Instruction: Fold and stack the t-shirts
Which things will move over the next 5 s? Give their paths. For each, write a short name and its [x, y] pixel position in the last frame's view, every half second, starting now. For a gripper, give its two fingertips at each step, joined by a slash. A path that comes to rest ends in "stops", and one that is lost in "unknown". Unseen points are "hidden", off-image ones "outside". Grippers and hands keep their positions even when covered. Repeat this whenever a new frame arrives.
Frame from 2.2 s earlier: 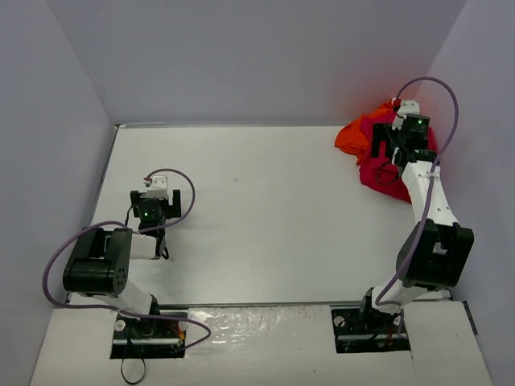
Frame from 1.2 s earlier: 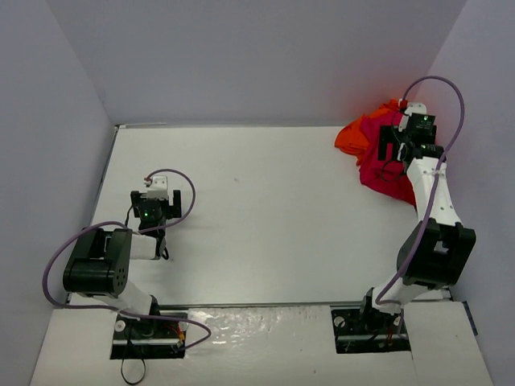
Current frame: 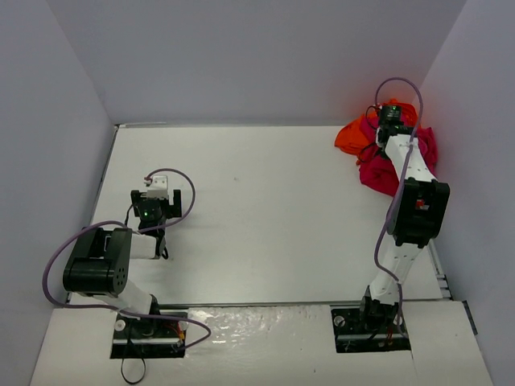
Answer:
crimson t-shirt: [389, 158] [389, 158] [389, 158] [389, 158] [379, 157] [290, 197] [258, 247] [255, 259] [255, 259] [267, 240] [281, 217]
right gripper: [381, 148]/[394, 146] [369, 148]/[402, 140] [363, 151]/[384, 147] [357, 152]/[364, 151] [358, 137]/[362, 137] [326, 144]/[329, 148] [296, 160]/[311, 179] [278, 187]/[303, 207] [266, 218]/[293, 234] [262, 212]/[289, 228] [259, 198]/[286, 215]

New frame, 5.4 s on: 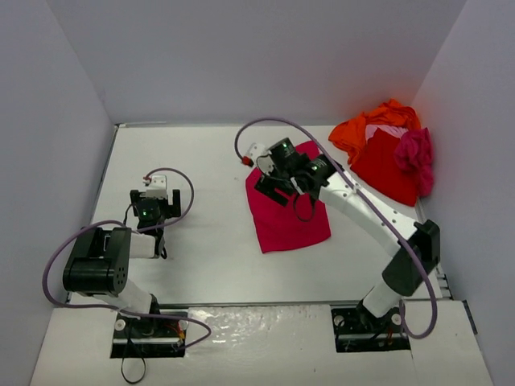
crimson t-shirt: [291, 199] [291, 199] [295, 192] [300, 180] [306, 167] [292, 170] [286, 184] [327, 219] stops
right gripper: [257, 187]/[285, 205] [248, 232]/[278, 244] [264, 228]/[289, 235] [297, 190]/[311, 195] [329, 153]/[333, 154] [288, 145]/[292, 148] [319, 102]/[327, 113] [323, 138]/[340, 163] [298, 159]/[321, 183] [287, 189]/[306, 203] [291, 198]/[296, 200]

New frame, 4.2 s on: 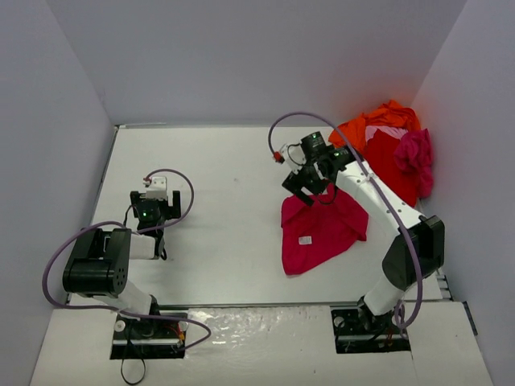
crimson t-shirt: [327, 219] [327, 219] [325, 215] [345, 195] [367, 175] [351, 173] [307, 190] [300, 182] [335, 153] [303, 164] [298, 166]
left gripper: [134, 192]/[176, 191] [134, 192]/[176, 191] [134, 191]/[176, 190] [134, 192]/[176, 190] [134, 192]/[176, 191] [134, 192]/[176, 191] [134, 192]/[176, 191] [134, 192]/[176, 191] [134, 191]/[176, 190] [147, 171]/[188, 180] [203, 163]/[232, 172]
right gripper: [284, 185]/[311, 205] [289, 193]/[301, 202] [299, 177]/[304, 180] [348, 154]/[353, 157] [399, 133]/[404, 135] [335, 138]/[339, 141] [297, 139]/[301, 143] [315, 123]/[319, 126] [333, 117]/[338, 119] [276, 144]/[280, 146] [272, 146]/[276, 148]

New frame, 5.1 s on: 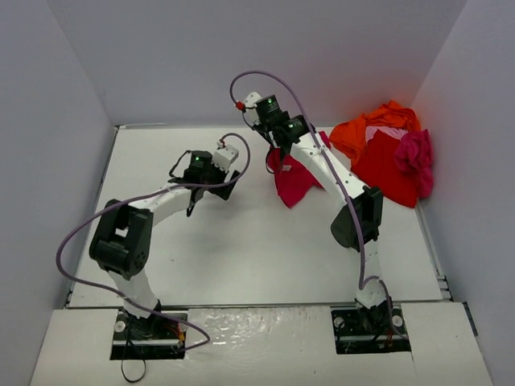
crimson t-shirt: [298, 166] [303, 162] [306, 161] [308, 160] [309, 159] [309, 159] [309, 160] [309, 161] [310, 160] [284, 152] [238, 154]
left gripper: [211, 162]/[239, 171] [236, 145]/[261, 156] [262, 139]/[284, 150] [250, 133]/[272, 144] [255, 129]/[277, 140] [271, 126]/[290, 136] [283, 131]/[301, 140] [294, 136]/[306, 143] [295, 136]/[300, 139] [249, 108]/[254, 110] [204, 90]/[209, 92]
right gripper: [273, 146]/[277, 147] [287, 128]/[292, 130] [300, 121]/[305, 123] [308, 119]/[313, 120] [310, 119]/[315, 120] [310, 119]/[315, 121] [312, 121]/[317, 122] [313, 122]/[318, 124] [315, 123]/[320, 125] [302, 119]/[315, 136] [277, 138]/[298, 165]

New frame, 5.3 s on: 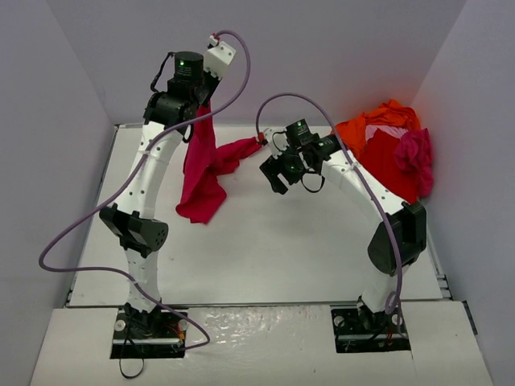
crimson t-shirt: [210, 167] [210, 167] [209, 167] [209, 167] [210, 164] [216, 148] [221, 133] [228, 140] [280, 169] [271, 182] [237, 187]
left gripper: [202, 101]/[207, 102] [198, 100]/[203, 102] [193, 102]/[198, 103] [188, 106]/[193, 107] [180, 105]/[185, 107] [141, 92]/[145, 94] [101, 79]/[105, 81] [105, 55]/[110, 58] [193, 97]/[197, 98] [192, 102]/[207, 101] [155, 89]/[183, 86]
right gripper: [262, 167]/[282, 193] [203, 215]/[226, 232] [189, 212]/[215, 226] [178, 218]/[206, 230] [186, 211]/[212, 221] [257, 149]/[272, 155] [328, 87]/[332, 90] [338, 89]/[342, 93] [362, 109]/[366, 111] [334, 144]/[346, 148] [285, 186]/[309, 190]

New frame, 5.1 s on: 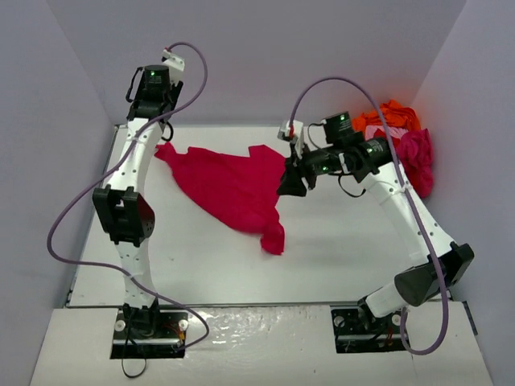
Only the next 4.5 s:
crimson t-shirt: [233, 187] [230, 192] [230, 192] [230, 192] [232, 193] [243, 206] [257, 224] stops
left gripper: [150, 87]/[180, 84] [117, 67]/[159, 76] [134, 99]/[166, 102] [138, 118]/[168, 118] [140, 120]/[169, 121] [156, 118]/[181, 122] [178, 119]/[199, 125] [179, 129]/[200, 132] [173, 130]/[194, 130] [174, 129]/[193, 127]
right gripper: [278, 191]/[304, 195] [245, 179]/[261, 204] [243, 158]/[264, 181] [253, 171]/[263, 179] [251, 186]/[269, 194] [245, 197]/[273, 207] [241, 206]/[271, 215] [235, 203]/[263, 213] [231, 203]/[259, 215] [230, 203]/[258, 216]

